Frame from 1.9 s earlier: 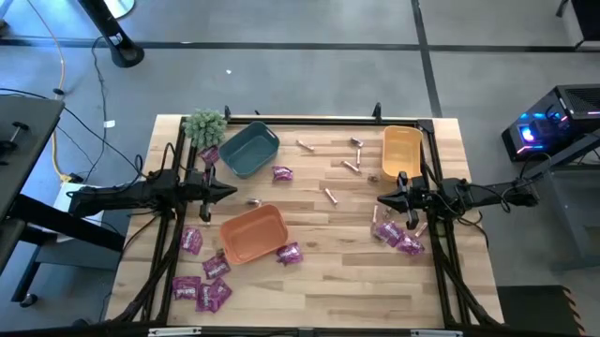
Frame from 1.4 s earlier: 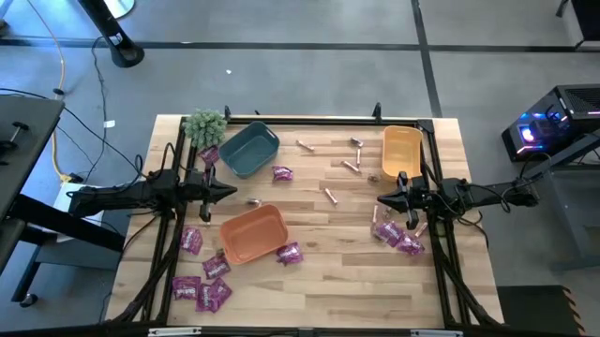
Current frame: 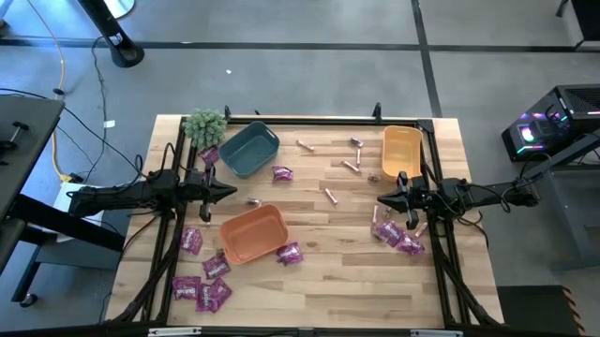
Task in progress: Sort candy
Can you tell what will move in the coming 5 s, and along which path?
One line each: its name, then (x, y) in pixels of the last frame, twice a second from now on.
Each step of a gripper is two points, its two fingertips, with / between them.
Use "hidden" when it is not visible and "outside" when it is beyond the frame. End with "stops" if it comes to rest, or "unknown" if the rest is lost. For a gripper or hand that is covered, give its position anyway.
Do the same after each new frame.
purple candy packet: (389, 233) (389, 233) (389, 233) (389, 233) (389, 233) hidden hidden hidden hidden hidden (407, 164)
robot's left gripper: (237, 190)/(237, 190) (237, 190)/(237, 190) (237, 190)/(237, 190) (237, 190)/(237, 190) (237, 190)/(237, 190) (237, 190)/(237, 190) (237, 190)/(237, 190) (237, 189)/(237, 189) (218, 168)/(218, 168) (238, 160)/(238, 160) (270, 156)/(271, 161)
robot's right gripper: (377, 199)/(377, 199) (398, 158)/(398, 158) (381, 225)/(381, 225) (388, 245)/(391, 237) (389, 230)/(395, 223) (385, 237)/(390, 229) (386, 234)/(387, 233) (403, 161)/(403, 161) (397, 154)/(400, 153) (389, 172)/(398, 166) (400, 229)/(407, 221)

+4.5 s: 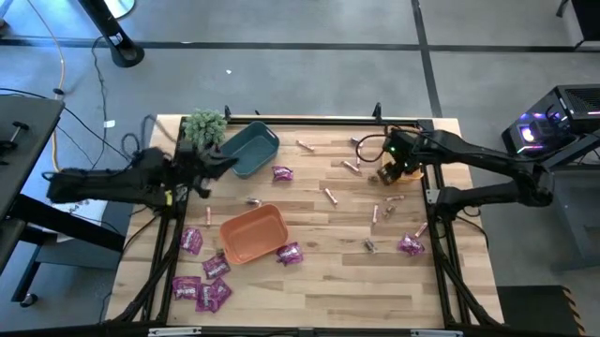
purple candy packet: (410, 244) (410, 244) hidden hidden hidden hidden (404, 168) stops
purple candy packet: (282, 173) (282, 173) (282, 173) (282, 173) (282, 173) (282, 173) (282, 173) (282, 175) hidden (310, 157) (320, 165)
robot's left gripper: (242, 160)/(242, 160) (270, 157)/(271, 163) (262, 175)/(265, 183) (256, 176)/(261, 184) (244, 145)/(247, 153) (240, 164)/(244, 172) (282, 170)/(285, 180) (285, 172)/(288, 181) (299, 173)/(299, 174) (311, 158)/(311, 158) (322, 162)/(322, 162)
robot's right gripper: (387, 175)/(397, 170) (401, 231)/(407, 223) (406, 253)/(410, 242) (402, 245)/(402, 244) (399, 176)/(402, 174) (393, 155)/(403, 150) (356, 140)/(365, 136) (354, 143)/(362, 139) (347, 140)/(353, 135) (338, 155)/(338, 147) (327, 167)/(326, 157)

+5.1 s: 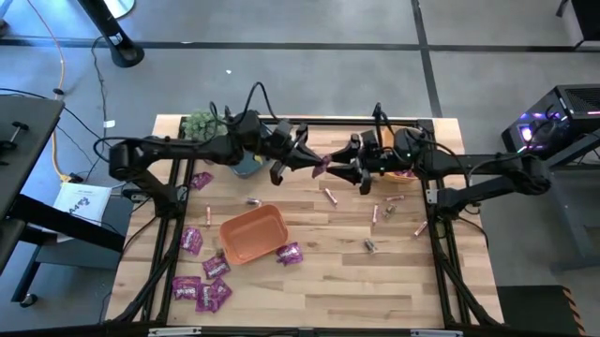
purple candy packet: (322, 166) (339, 159) (360, 152) (375, 153) (390, 155) (398, 156) (398, 156) (398, 156) (398, 156) hidden hidden
purple candy packet: (201, 180) (201, 180) (201, 180) (201, 180) (201, 180) (201, 180) hidden hidden (271, 156) (305, 145) (307, 144)
robot's left gripper: (323, 164)/(323, 164) (324, 155)/(324, 156) (285, 141)/(286, 149) (228, 164)/(234, 169) (206, 173)/(213, 177) (195, 179)/(203, 180) (206, 182)/(210, 182) (221, 190)/(221, 190) (276, 157)/(277, 157) (315, 145)/(316, 145) (319, 147)/(319, 147)
robot's right gripper: (326, 168)/(325, 158) (326, 164)/(326, 163) (365, 151)/(365, 151) (403, 141)/(406, 140) (394, 139)/(406, 137) (387, 137)/(399, 135) (386, 138)/(398, 136) (379, 143)/(390, 140) (337, 139)/(337, 135) (325, 146)/(331, 139) (319, 149)/(325, 143)

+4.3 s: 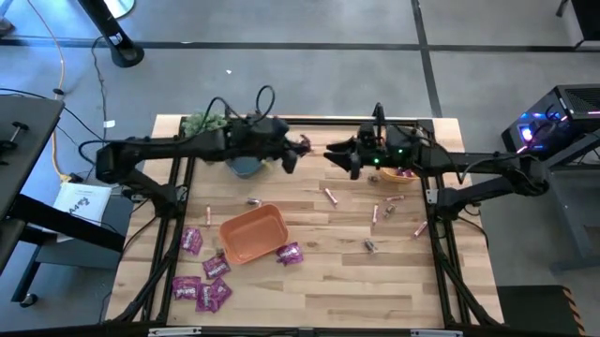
purple candy packet: (304, 145) (306, 144) (308, 144) (309, 143) hidden hidden hidden (338, 155) (338, 154) hidden hidden
robot's left gripper: (306, 148)/(306, 148) (319, 146)/(319, 146) (319, 149)/(320, 149) (307, 134)/(310, 138) (296, 158)/(299, 163) (281, 174)/(289, 183) (308, 172)/(308, 172) (334, 164)/(334, 164) (336, 158)/(336, 158) (312, 147)/(314, 155) (229, 145)/(237, 152)
robot's right gripper: (324, 153)/(327, 146) (323, 146)/(329, 139) (322, 140)/(324, 138) (333, 131)/(333, 131) (338, 137)/(338, 137) (349, 134)/(350, 134) (360, 130)/(360, 130) (349, 142)/(353, 141) (332, 154)/(337, 155) (349, 144)/(350, 144) (399, 142)/(402, 142)

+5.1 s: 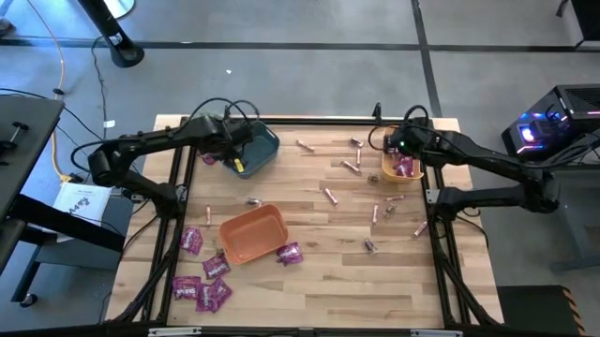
purple candy packet: (209, 154) (210, 154) (211, 154) (211, 155) hidden hidden hidden (239, 192) stops
teal plastic bin: (248, 149) (257, 145) (266, 142) (273, 139) stops
robot's left gripper: (219, 153)/(228, 159) (207, 161)/(215, 165) (234, 153)/(242, 156) (212, 153)/(221, 155) (210, 155)/(219, 153) (215, 166)/(221, 164) (235, 189)/(235, 189) (238, 187)/(240, 188) (229, 189)/(240, 193) (239, 194)/(239, 194) (237, 180)/(237, 180)
robot's right gripper: (403, 138)/(406, 138) (386, 131)/(397, 132) (382, 133)/(394, 132) (381, 133)/(393, 133) stops

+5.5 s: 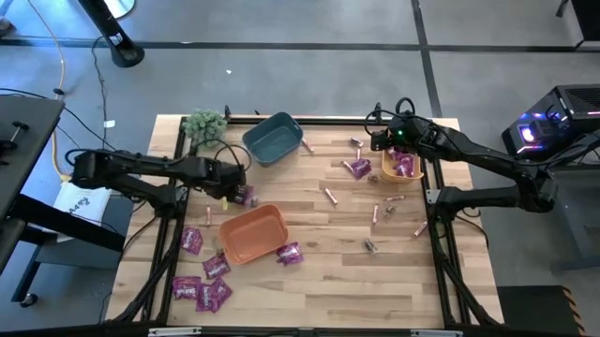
purple candy packet: (242, 195) hidden hidden hidden (254, 195) (254, 196) (254, 197) (258, 196) (258, 196) (259, 197) (251, 213)
purple candy packet: (290, 254) (290, 254) (290, 254) (290, 254) (290, 254) (290, 254) (290, 254) (290, 254) (290, 254) (291, 254) (310, 269)
orange plastic bin: (253, 234) (253, 233) (249, 227) (252, 231) (252, 231) (252, 231) (254, 232) (256, 232) (256, 232) (262, 237) (271, 247)
small silver wrapped candy: (254, 201) hidden hidden hidden (241, 204) hidden hidden hidden hidden hidden hidden
robot's left gripper: (225, 195)/(233, 197) (231, 198)/(242, 202) (232, 197)/(233, 197) (251, 178)/(251, 178) (252, 179)/(253, 180) (253, 187)/(261, 195) (250, 192)/(257, 199) (255, 181)/(255, 181) (231, 183)/(231, 183) (238, 196)/(238, 196) (261, 196)/(262, 197)
robot's right gripper: (378, 137)/(389, 137) (378, 137)/(389, 137) (378, 137)/(389, 137) (372, 136)/(383, 135) (357, 148)/(364, 145) (350, 159)/(358, 156) stops

